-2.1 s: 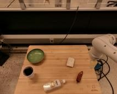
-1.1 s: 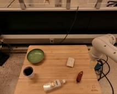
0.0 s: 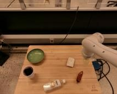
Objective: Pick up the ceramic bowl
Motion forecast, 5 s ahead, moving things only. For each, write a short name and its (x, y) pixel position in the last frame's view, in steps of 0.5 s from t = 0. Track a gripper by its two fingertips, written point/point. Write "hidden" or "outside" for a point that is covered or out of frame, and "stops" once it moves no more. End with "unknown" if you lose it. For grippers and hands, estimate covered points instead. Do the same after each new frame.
robot gripper: (86, 65)/(83, 53) (81, 64)/(78, 52) (76, 62)/(72, 51) (72, 61)/(67, 50) (68, 60)/(63, 50) (64, 59)/(58, 49) (61, 58)/(54, 49) (59, 57)/(52, 49) (58, 57)/(50, 49) (57, 56)/(49, 48) (56, 55)/(48, 48)

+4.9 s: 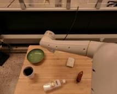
robot gripper: (56, 55)/(48, 48) (56, 55)/(47, 48) (56, 55)/(47, 48) (55, 55)/(46, 49) (55, 56)/(46, 49) (55, 56)/(45, 50) (54, 56)/(45, 50) (54, 57)/(44, 51) (54, 58)/(44, 52) (54, 58)/(43, 53) (53, 59)/(42, 54)

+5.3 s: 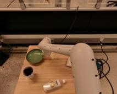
green ceramic bowl: (35, 56) (35, 56) (35, 56) (35, 56) (36, 56) (38, 55) (40, 55) (40, 55) stops
robot gripper: (53, 59)/(41, 54) (52, 59)/(40, 55) (52, 59)/(40, 55) (52, 59)/(41, 55) (51, 59)/(41, 56) (49, 58)/(43, 56) (48, 58)/(44, 56) (48, 58)/(45, 56) stops

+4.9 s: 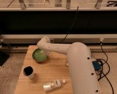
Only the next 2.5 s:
robot gripper: (49, 58)/(45, 56) (49, 57)/(46, 56) (50, 57)/(46, 55) (50, 56)/(46, 55) (50, 56)/(46, 55) (51, 55)/(47, 54)

